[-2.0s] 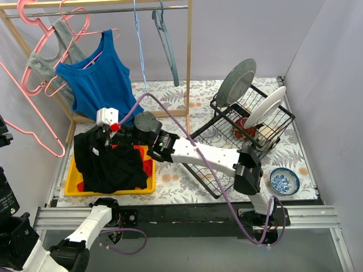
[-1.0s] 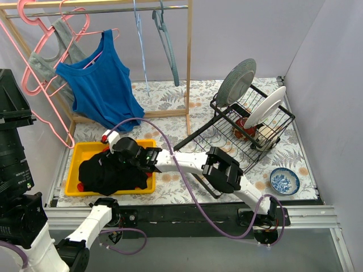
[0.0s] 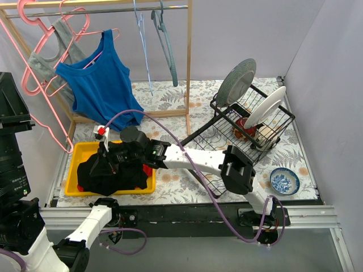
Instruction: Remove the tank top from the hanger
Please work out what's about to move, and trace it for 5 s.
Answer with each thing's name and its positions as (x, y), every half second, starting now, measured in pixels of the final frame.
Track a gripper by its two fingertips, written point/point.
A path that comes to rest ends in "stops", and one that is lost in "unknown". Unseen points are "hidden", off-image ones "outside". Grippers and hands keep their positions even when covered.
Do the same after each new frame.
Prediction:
thin pink hanger: (31, 85) (46, 82) (63, 80) (81, 77) (92, 89) (102, 94) (110, 81) (116, 64) (117, 54) (121, 51) (123, 48)
robot's left gripper: (4, 68)/(4, 68) (25, 65)/(25, 65) (42, 62)/(42, 62) (79, 72)/(79, 72) (94, 85)/(94, 85) (105, 85)/(105, 85) (112, 69)/(112, 69) (118, 52)/(118, 52) (119, 43)/(119, 43) (121, 38)/(121, 38) (115, 49)/(131, 45)
robot's right gripper: (91, 174)/(91, 172) (107, 184)/(108, 183) (102, 170)/(103, 168) (111, 164)/(112, 162) (113, 160)/(116, 158) (118, 173)/(124, 162) (124, 184)/(127, 165) (132, 182)/(134, 161) (134, 180)/(137, 160) stops

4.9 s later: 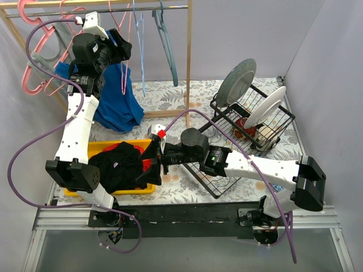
thin pink hanger: (124, 48) (123, 52) stops
robot's left gripper: (118, 47)/(130, 44) (92, 43)/(116, 38) (54, 41)/(78, 31) (56, 48)/(76, 41) (73, 49)/(84, 46) (80, 49)/(84, 48) (79, 45)/(84, 43) (83, 42)/(83, 42) (81, 35)/(81, 35) (76, 36)/(76, 36) (75, 44)/(75, 44)
robot's right gripper: (136, 179)/(139, 159) (136, 179)/(139, 159) (136, 180)/(138, 161) (136, 181)/(138, 162) (136, 181)/(139, 162) (136, 181)/(139, 163) (136, 181)/(139, 163) (136, 181)/(139, 162) (136, 181)/(139, 161) (137, 180)/(141, 161) (126, 159)/(132, 138)

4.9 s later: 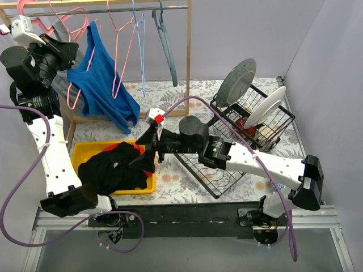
thin pink hanger: (81, 58) (83, 71) (86, 81) (87, 84) (88, 84) (88, 83) (88, 81) (89, 82) (88, 80) (87, 89) (89, 103)
blue tank top: (103, 86) (102, 91) (103, 99) (106, 103) (106, 104) (106, 104) (104, 106) (102, 109) (103, 109) (108, 108) (113, 112)
robot's left gripper: (75, 43)/(75, 43) (80, 57)/(80, 57) (82, 66)/(82, 66) (84, 69)/(84, 69) (85, 69)/(85, 69) (85, 69)/(85, 69) (84, 65)/(84, 65) (86, 68)/(86, 68) (83, 65)/(83, 65) (82, 74)/(82, 74) (88, 92)/(88, 92)
robot's right gripper: (129, 164)/(135, 143) (101, 131)/(112, 109) (90, 121)/(102, 100) (87, 116)/(99, 95) (81, 114)/(93, 92) (82, 108)/(82, 108) (86, 120)/(86, 120) (81, 150)/(81, 150) (89, 143)/(89, 143) (104, 134)/(104, 132) (105, 121)/(114, 101)

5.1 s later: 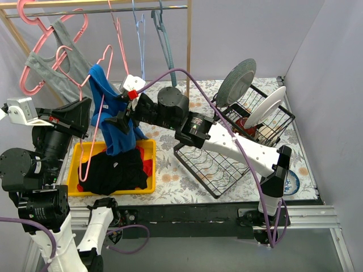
thin pink hanger: (90, 107) (88, 112) (87, 116) (88, 119) (90, 121) (62, 117) (58, 73) (49, 67) (48, 68) (33, 74) (55, 80)
blue tank top: (115, 114) (114, 122) (114, 123) (116, 112) (131, 103) (134, 108) (107, 150) (106, 146) (109, 154) (109, 161) (117, 167)
robot's left gripper: (87, 95)/(87, 95) (86, 101)/(86, 101) (85, 104)/(85, 104) (84, 108)/(84, 108) (90, 120)/(90, 120) (54, 115)/(54, 115) (54, 58)/(54, 58) (43, 52)/(43, 52) (41, 55)/(41, 55) (21, 61)/(21, 61) (53, 68)/(53, 68)
robot's right gripper: (105, 119)/(115, 98) (99, 108)/(111, 88) (96, 97)/(102, 89) (106, 69)/(106, 69) (120, 55)/(120, 55) (113, 67)/(113, 67) (78, 112)/(78, 112) (77, 90)/(77, 90) (78, 98)/(78, 98) (89, 127)/(89, 127) (127, 174)/(130, 167)

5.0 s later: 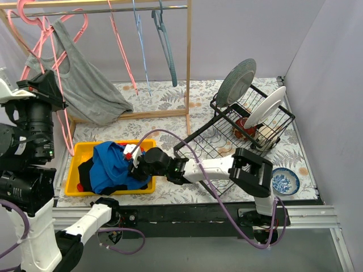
thin pink hanger: (53, 79) (80, 96) (99, 86) (87, 70) (93, 58) (98, 55) (105, 51) stops
robot's left gripper: (50, 68)/(50, 68) (82, 80)/(82, 80) (103, 69)/(103, 69) (89, 52)/(89, 52) (93, 38)/(93, 38) (97, 39)/(98, 38) (93, 43)/(106, 40) (44, 40)/(72, 29) (15, 55)/(40, 41) (9, 57)/(31, 43) (36, 59)/(52, 50)
robot's right gripper: (127, 174)/(129, 169) (110, 163)/(114, 153) (114, 180)/(120, 169) (120, 176)/(128, 158) (123, 175)/(131, 155) (123, 174)/(131, 154) (124, 175)/(130, 155) (126, 178)/(132, 158) (129, 181)/(134, 161) stops

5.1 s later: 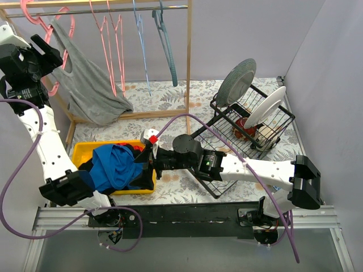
thick pink plastic hanger: (54, 49) (53, 50) (55, 49) (60, 45) (62, 45) (63, 45) (65, 46) (54, 49) (57, 45) (61, 44) (63, 43)
robot's left gripper: (41, 59)/(56, 50) (42, 47)/(55, 40) (48, 45)/(52, 43) (50, 41)/(51, 41) (50, 38)/(51, 38) (50, 38)/(51, 38) (51, 35)/(52, 35) (50, 28)/(50, 28) (26, 27)/(46, 21) (38, 38)/(57, 31) (44, 39)/(60, 33)
robot's right gripper: (129, 183)/(134, 162) (130, 182)/(135, 160) (131, 180)/(136, 158) (131, 179)/(136, 157) (131, 179)/(136, 157) (131, 178)/(137, 156) (131, 178)/(137, 156) (131, 178)/(137, 156) (131, 177)/(137, 155) stops

